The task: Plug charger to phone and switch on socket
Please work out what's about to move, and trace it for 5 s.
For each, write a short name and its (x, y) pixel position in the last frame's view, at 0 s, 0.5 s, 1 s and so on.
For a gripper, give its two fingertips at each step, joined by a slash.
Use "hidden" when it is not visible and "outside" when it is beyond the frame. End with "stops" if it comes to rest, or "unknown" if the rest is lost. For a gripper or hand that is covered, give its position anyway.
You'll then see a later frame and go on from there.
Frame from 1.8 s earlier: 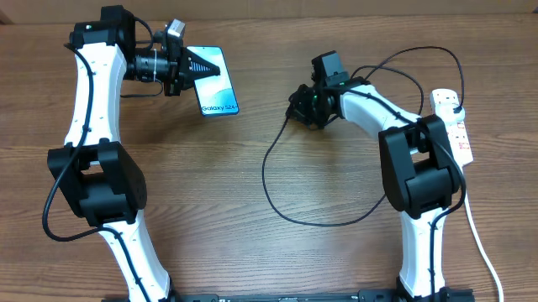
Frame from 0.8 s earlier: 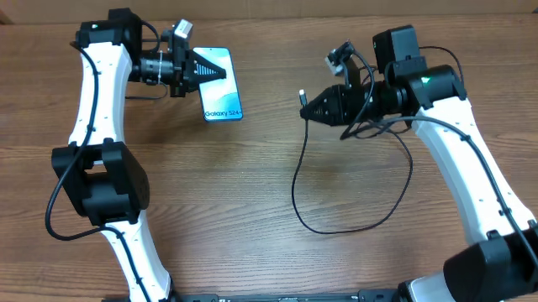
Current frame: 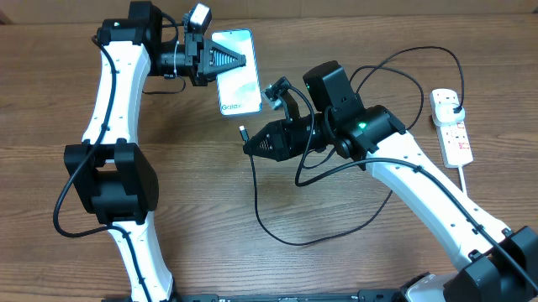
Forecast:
Galaxy smartphone with blue screen: (237, 72) (237, 67) (236, 60) stops
black charger cable plug: (245, 134) (243, 122) (243, 115) (244, 110) (247, 106) stops
robot's left gripper: (245, 59)/(245, 59) (245, 58)/(245, 58) (244, 48)/(244, 48) stops
robot's right gripper: (248, 149)/(248, 149) (246, 136)/(246, 136) (245, 131)/(245, 131) (245, 125)/(245, 125) (248, 120)/(248, 120) (248, 123)/(248, 123) (248, 124)/(248, 124) (248, 124)/(248, 124) (248, 124)/(248, 124) (250, 122)/(250, 122) (253, 119)/(253, 119)

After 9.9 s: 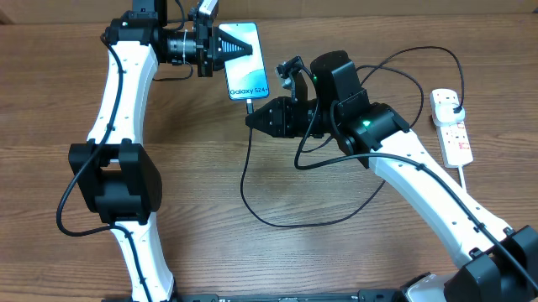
Galaxy smartphone with blue screen: (244, 61) (244, 61) (243, 62) (243, 63) (243, 67) (240, 69) (234, 71) (228, 74) (228, 107) (234, 128) (237, 143)
black charger cable plug: (250, 107) (251, 105) (250, 105) (250, 107) (249, 111) (247, 113) (242, 115) (237, 118) (227, 152) (234, 169) (237, 181)
robot's left gripper: (251, 49)/(251, 49) (251, 49)/(251, 49) (251, 49)/(251, 49) (251, 52)/(251, 52) (251, 57)/(251, 57) (251, 57)/(251, 57) (250, 57)/(250, 56) (235, 65)/(235, 65) (237, 101)/(237, 101) (242, 123)/(243, 123) (243, 139)/(244, 139)
robot's right gripper: (250, 121)/(250, 121) (252, 119)/(252, 119) (251, 118)/(251, 118) (252, 118)/(252, 118) (250, 122)/(250, 122) (250, 122)/(250, 122) (251, 125)/(255, 126) (257, 127)/(271, 130) (291, 136)/(313, 143) (300, 140)/(325, 146) (302, 140)/(326, 146)

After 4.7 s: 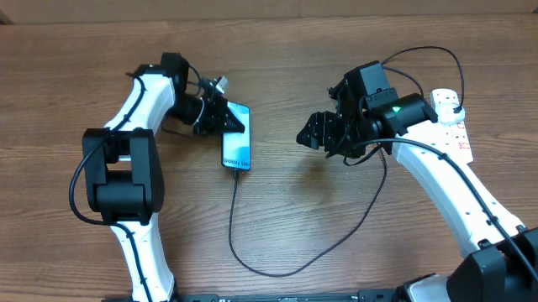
Galaxy smartphone with blue screen: (236, 136) (236, 145) (234, 150) (235, 153) stops
black charger cable plug: (236, 175) (236, 182) (235, 187) (236, 190) stops
robot's left gripper: (243, 130)/(243, 130) (242, 139)/(242, 139) (239, 142)/(239, 142) (238, 149)/(241, 148) (233, 152)/(243, 147) (230, 152)/(241, 147) (208, 147)/(224, 142) (182, 87)/(206, 82) (161, 70)/(206, 63) stops
robot's right gripper: (301, 140)/(326, 146) (302, 140)/(326, 146) (301, 140)/(327, 146) (302, 140)/(327, 146) (302, 141)/(327, 147) (302, 142)/(327, 148) (305, 143)/(326, 148) (359, 124)/(369, 129) (475, 101)/(475, 101) (500, 122)/(500, 122) (487, 124)/(487, 124)

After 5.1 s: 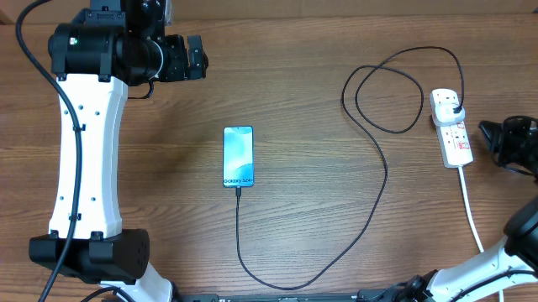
robot's right gripper: (484, 122)/(484, 122) (468, 118)/(468, 118) (464, 122)/(464, 122) (463, 124)/(463, 124) (460, 124)/(460, 124) (463, 126)/(463, 126) (513, 108)/(513, 108) (418, 123)/(419, 123) (393, 175)/(437, 183) (395, 175)/(440, 184) (400, 147)/(449, 144)

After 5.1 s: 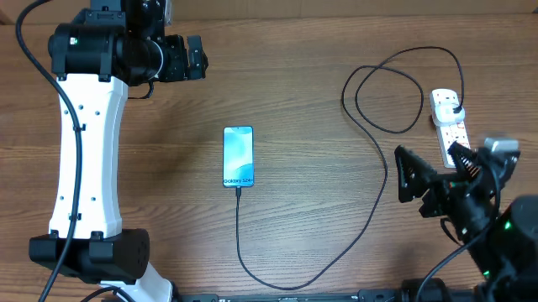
robot's left gripper: (160, 70)/(206, 63) (160, 70)/(205, 63) (160, 70)/(205, 63) (160, 70)/(205, 63) (160, 70)/(205, 63) (160, 70)/(205, 63) (138, 85)/(190, 79) (134, 158)/(185, 154) (135, 158)/(185, 157) (130, 161)/(182, 165) (138, 169)/(187, 174)
robot's right gripper: (400, 149)/(449, 145) (392, 152)/(439, 145) (385, 163)/(428, 158) (381, 169)/(422, 166) stops

